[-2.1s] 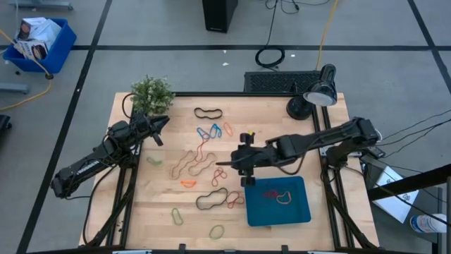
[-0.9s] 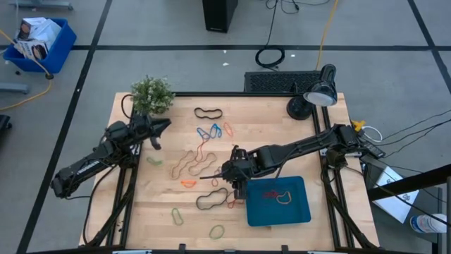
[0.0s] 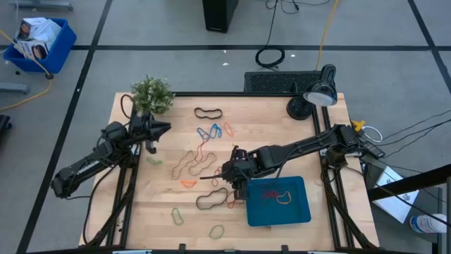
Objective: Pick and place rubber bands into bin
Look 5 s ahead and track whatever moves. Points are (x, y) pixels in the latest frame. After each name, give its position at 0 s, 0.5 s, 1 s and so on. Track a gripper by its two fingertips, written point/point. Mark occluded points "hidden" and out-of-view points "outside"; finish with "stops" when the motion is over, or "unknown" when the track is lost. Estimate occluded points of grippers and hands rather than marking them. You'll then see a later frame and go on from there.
robot's left gripper: (171, 125)/(172, 127) (167, 131)/(167, 134) (160, 134)/(158, 137) (174, 144)/(172, 148) (178, 148)/(176, 152) (200, 172)/(198, 176) (226, 186)/(225, 190) (233, 189)/(233, 192) (241, 191)/(241, 194) stops
robot's right gripper: (231, 183)/(230, 175) (230, 180)/(230, 172) (229, 177)/(230, 169) (232, 176)/(233, 168) (238, 179)/(238, 171) (242, 169)/(241, 161) (248, 164)/(248, 155) (256, 163)/(256, 155) stops

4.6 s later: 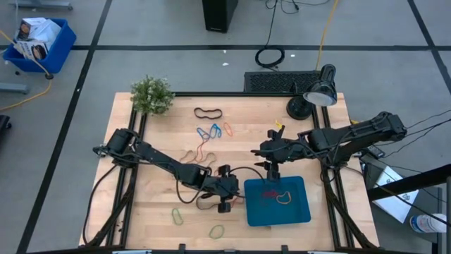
robot's left gripper: (240, 190)/(240, 194) (238, 190)/(238, 196) (237, 187)/(236, 197) (236, 186)/(235, 195) (236, 186)/(236, 194) (235, 187)/(235, 195) (234, 190)/(234, 194) (233, 192)/(233, 193) stops

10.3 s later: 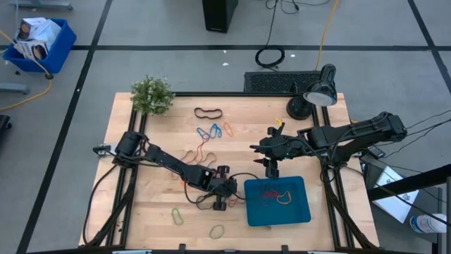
red rubber band: (235, 199) (234, 194) (235, 171) (235, 171) (233, 168) (234, 165) (236, 166) (236, 169) (236, 165) (242, 166) (256, 183)
robot's left gripper: (229, 190)/(229, 190) (231, 182)/(231, 182) (234, 166)/(234, 166) (237, 158)/(237, 158) (237, 158)/(237, 158) (236, 158)/(236, 158) (237, 158)/(237, 158) (237, 157)/(237, 158) (237, 157)/(237, 162) (224, 150)/(225, 158) (224, 145)/(225, 153)
robot's right gripper: (254, 161)/(255, 152) (254, 161)/(255, 152) (250, 160)/(251, 152) (243, 166)/(243, 157) (237, 166)/(238, 156) (238, 163)/(238, 154) (238, 164)/(238, 155) (238, 159)/(238, 159) (239, 160)/(239, 159) (246, 160)/(246, 160) (259, 183)/(259, 183)

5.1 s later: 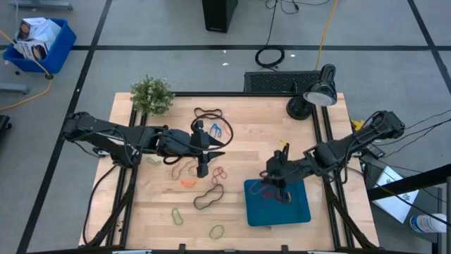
red rubber band: (259, 188) (262, 193) (265, 198) stops
robot's left gripper: (224, 144)/(225, 152) (224, 144)/(226, 152) (224, 144)/(226, 152) (224, 144)/(226, 152) (224, 149)/(224, 157) (210, 154)/(211, 162) (216, 171)/(216, 178) (221, 181)/(219, 187) stops
robot's right gripper: (262, 182)/(262, 182) (270, 188)/(270, 188) (272, 193)/(272, 193) (272, 196)/(273, 191) (262, 179)/(264, 173) (257, 167)/(259, 161) (257, 162)/(258, 156) stops

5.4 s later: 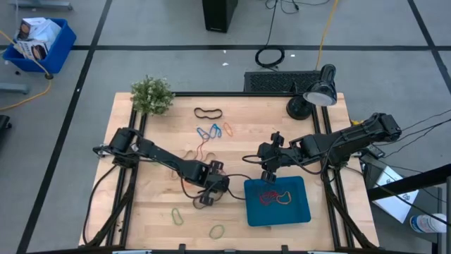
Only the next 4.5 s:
thick black rubber band: (208, 197) (215, 181) (216, 172) (222, 171) (227, 165) (231, 167) (235, 169) (243, 175) (264, 195) (271, 198)
robot's left gripper: (220, 185)/(220, 185) (224, 161)/(224, 162) (228, 155)/(228, 155) (231, 155)/(231, 156) (231, 155)/(231, 156) (231, 155)/(231, 155) (231, 153)/(231, 157) (226, 155)/(226, 159) stops
robot's right gripper: (257, 162)/(259, 157) (253, 167)/(254, 161) (237, 173)/(236, 167) (232, 172)/(232, 166) (230, 171)/(229, 165) (229, 168)/(229, 167) (230, 168)/(230, 168) (240, 171)/(240, 171) (266, 192)/(266, 192) (270, 197)/(270, 197)

